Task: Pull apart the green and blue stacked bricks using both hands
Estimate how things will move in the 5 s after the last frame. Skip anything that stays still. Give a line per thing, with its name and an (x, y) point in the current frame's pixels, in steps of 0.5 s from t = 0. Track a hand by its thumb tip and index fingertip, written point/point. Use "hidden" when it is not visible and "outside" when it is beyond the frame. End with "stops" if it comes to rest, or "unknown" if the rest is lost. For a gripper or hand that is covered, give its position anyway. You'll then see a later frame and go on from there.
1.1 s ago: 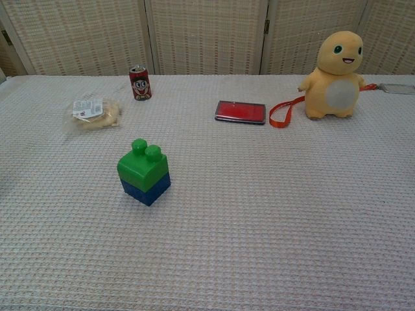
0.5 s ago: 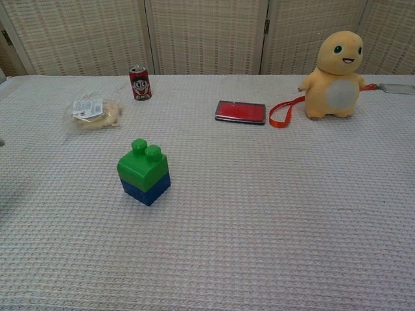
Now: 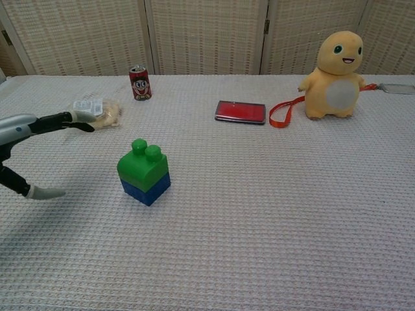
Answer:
green toy brick: (143, 166) (143, 166) (143, 166) (143, 166) (144, 166) (143, 165) (135, 149) (131, 135) (128, 119) (126, 106) (124, 103)
blue toy brick: (146, 183) (146, 183) (146, 183) (146, 184) (147, 184) (146, 182) (141, 166) (140, 154) (139, 140) (137, 129) (135, 127)
left robot hand: (65, 192)/(96, 119) (121, 180)/(141, 116) (137, 179)/(153, 121) (136, 180)/(153, 126) (141, 180)/(157, 131) (143, 178)/(153, 145) (135, 164)/(143, 128) (132, 149)/(134, 111) (130, 130)/(126, 94) (127, 113)/(122, 81) (125, 109)/(120, 79)
right robot hand: outside outside outside outside outside outside outside (377, 164)/(362, 107) (289, 164)/(279, 109) (230, 145)/(232, 94) (191, 147)/(195, 104)

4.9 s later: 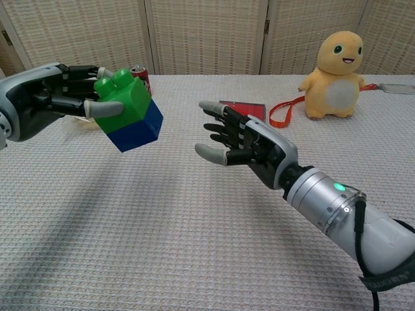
green toy brick: (123, 102) (131, 108) (140, 113) (144, 115) (149, 126) (143, 121) (128, 116) (113, 119) (100, 143) (101, 159) (111, 198)
blue toy brick: (134, 126) (143, 131) (151, 137) (155, 139) (165, 148) (168, 144) (190, 135) (212, 130) (246, 137) (253, 144) (250, 150)
left robot hand: (123, 108)/(118, 78) (132, 113)/(129, 81) (142, 118)/(137, 87) (146, 121)/(141, 89) (146, 106)/(148, 87) (143, 98)/(124, 94) (134, 88)/(115, 83) (119, 93)/(101, 88) (110, 121)/(91, 115) (109, 138)/(94, 132) (117, 149)/(122, 118)
right robot hand: (195, 146)/(199, 104) (172, 148)/(178, 107) (161, 151)/(173, 116) (159, 152)/(172, 119) (169, 164)/(181, 130) (172, 161)/(185, 125) (195, 153)/(205, 116) (220, 149)/(221, 105) (255, 153)/(243, 113) (264, 159)/(249, 120) (269, 167)/(246, 118)

